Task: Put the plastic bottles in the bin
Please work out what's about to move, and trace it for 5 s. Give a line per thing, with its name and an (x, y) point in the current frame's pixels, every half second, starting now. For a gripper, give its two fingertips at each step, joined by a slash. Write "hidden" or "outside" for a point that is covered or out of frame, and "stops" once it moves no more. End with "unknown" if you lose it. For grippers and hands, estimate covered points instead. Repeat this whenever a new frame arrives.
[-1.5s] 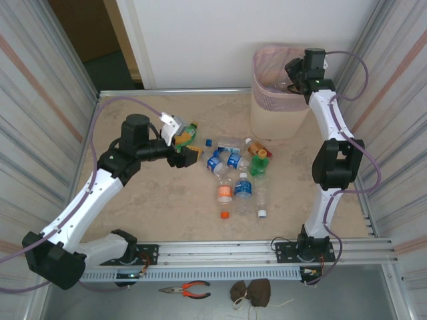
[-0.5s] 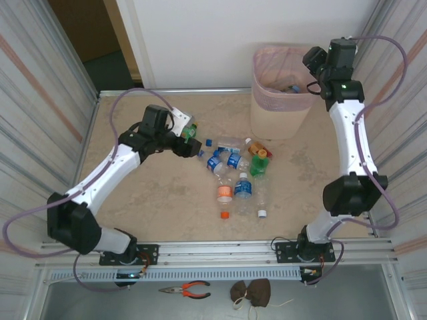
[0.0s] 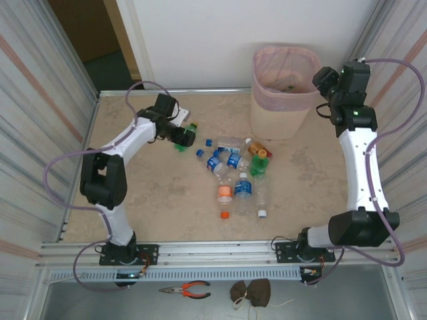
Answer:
green bottle with white label: (186, 137) (186, 138) (186, 139) (187, 133) (191, 124) (196, 127) (200, 131) (202, 131) (202, 131) (218, 119) (259, 89)
robot's left gripper: (174, 134)/(191, 141) (176, 138)/(192, 145) (178, 144)/(190, 148) (178, 145)/(189, 149) (184, 135)/(194, 142) (192, 135)/(200, 146) (196, 138)/(204, 151) (196, 138)/(204, 150) (197, 137)/(204, 150) (196, 135)/(205, 151) (191, 133)/(201, 150)
robot's right gripper: (323, 75)/(335, 85) (325, 82)/(337, 93) (325, 84)/(337, 95) (319, 83)/(330, 93) (281, 87)/(292, 95) (241, 96)/(251, 102) (213, 100)/(222, 104) (209, 101)/(216, 104) (210, 103)/(216, 106) (212, 102)/(217, 105) (265, 73)/(269, 77)

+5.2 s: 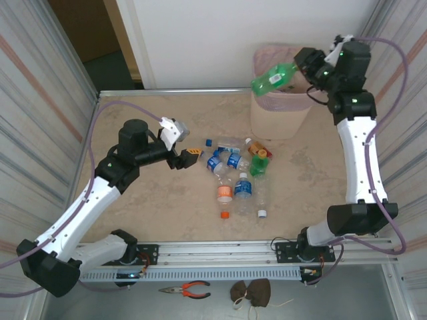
green bottle with white label: (276, 77) (278, 80) (281, 83) (284, 85) hidden hidden hidden hidden (295, 85) (295, 85) hidden
plain green bottle: (259, 165) (259, 165) (259, 165) (259, 165) (259, 165) (259, 165) (259, 165) (259, 165) (259, 163) (262, 149) (272, 110)
robot's right gripper: (297, 54)/(301, 59) (309, 52)/(312, 57) (299, 66)/(302, 71) (298, 63)/(305, 71) (305, 59)/(315, 67) (287, 84)/(299, 89) (258, 132)/(271, 134) (255, 148)/(266, 148) (257, 152)/(264, 151) (260, 137)/(267, 137) (284, 96)/(291, 97)

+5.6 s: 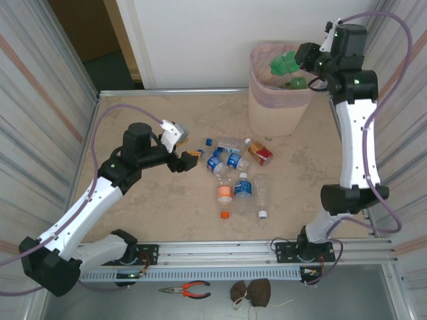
plain green bottle: (286, 63) (274, 74) (272, 80) hidden hidden hidden hidden hidden hidden hidden hidden
clear bottle with orange label: (225, 197) (225, 197) (225, 197) (225, 197) (225, 197) (225, 197) (223, 197) (219, 197) (216, 197) (217, 186) (219, 171)
robot's left gripper: (189, 140)/(200, 155) (187, 141)/(199, 155) (188, 141)/(200, 155) (189, 141)/(200, 155) (186, 143)/(200, 150) (203, 162)/(221, 168) (211, 187)/(230, 194) (210, 198)/(227, 204) (207, 204)/(222, 210) (206, 198)/(219, 204) (218, 177)/(227, 188)
robot's right gripper: (302, 52)/(308, 55) (284, 62)/(290, 65) (274, 71)/(283, 75) (280, 65)/(291, 70) (286, 73)/(298, 78) (289, 92)/(301, 97) (291, 100)/(303, 104) (291, 105)/(302, 110) (291, 112)/(302, 117) (272, 121)/(283, 125) (239, 138)/(253, 140)

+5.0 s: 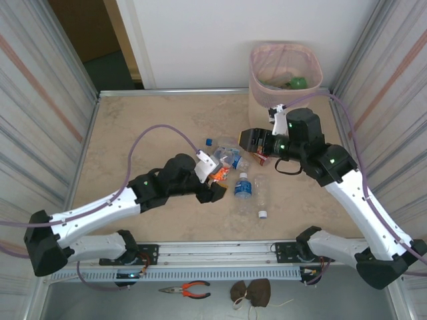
clear bottle with orange label: (219, 171) (225, 174) (225, 174) (225, 173) (227, 171) (244, 149) (284, 86) (296, 70) hidden hidden hidden
robot's left gripper: (218, 177)/(227, 188) (225, 176)/(231, 190) (225, 174)/(231, 188) (224, 173)/(231, 187) (224, 172)/(230, 186) (220, 164)/(230, 183) (216, 163)/(226, 183) (216, 163)/(226, 182) (217, 164)/(227, 183) (216, 163)/(227, 182) (215, 161)/(228, 177)
robot's right gripper: (240, 138)/(254, 140) (223, 145)/(238, 146) (222, 149)/(236, 150) (225, 149)/(239, 151) (222, 153)/(234, 154) (242, 132)/(255, 135) (291, 65)/(303, 73) (306, 48)/(317, 57) (292, 67)/(305, 76) (298, 60)/(308, 66) (290, 68)/(299, 73)

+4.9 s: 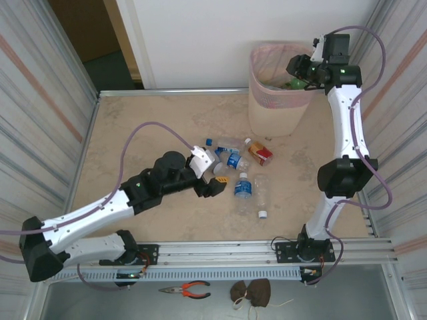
blue-label bottle with blue cap: (213, 165) hidden (213, 165) (213, 165) (213, 165) (212, 163) (207, 159) (203, 156) (200, 153) (200, 152) (208, 141)
robot's left gripper: (216, 162)/(227, 179) (214, 163)/(232, 172) (191, 156)/(208, 153) (189, 156)/(201, 147) (197, 157)/(204, 150) (195, 157)/(199, 153) (188, 141)/(193, 138) (192, 128)/(196, 130) (193, 128)/(196, 132) (192, 128)/(196, 131) (186, 124)/(195, 132)
robot's right gripper: (291, 67)/(300, 72) (300, 75)/(311, 80) (303, 89)/(314, 94) (304, 92)/(315, 97) (304, 93)/(315, 98) (306, 95)/(317, 100) (284, 113)/(294, 116) (239, 148)/(247, 140) (198, 157)/(210, 140) (189, 148)/(201, 135) (192, 144)/(201, 134)

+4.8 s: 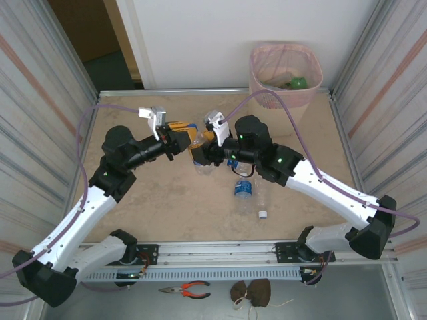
blue-label bottle with blue cap: (200, 151) (220, 127) (275, 74) (280, 61) (271, 71) (263, 81) stops
robot's left gripper: (192, 127)/(196, 131) (175, 123)/(185, 132) (176, 131)/(186, 138) (176, 137)/(186, 143) (177, 137)/(187, 142) (177, 137)/(187, 142) (177, 140)/(187, 144) (194, 156)/(205, 159) (216, 186)/(234, 191) (227, 194)/(249, 200) (229, 198)/(250, 204)
robot's right gripper: (190, 147)/(199, 137) (213, 122)/(223, 115) (272, 62)/(283, 61) (277, 48)/(286, 49) (262, 66)/(271, 68) (258, 69)/(271, 71) (264, 65)/(275, 66) (274, 78)/(287, 79) (281, 108)/(294, 109) (287, 118)/(301, 120) (287, 123)/(300, 125)

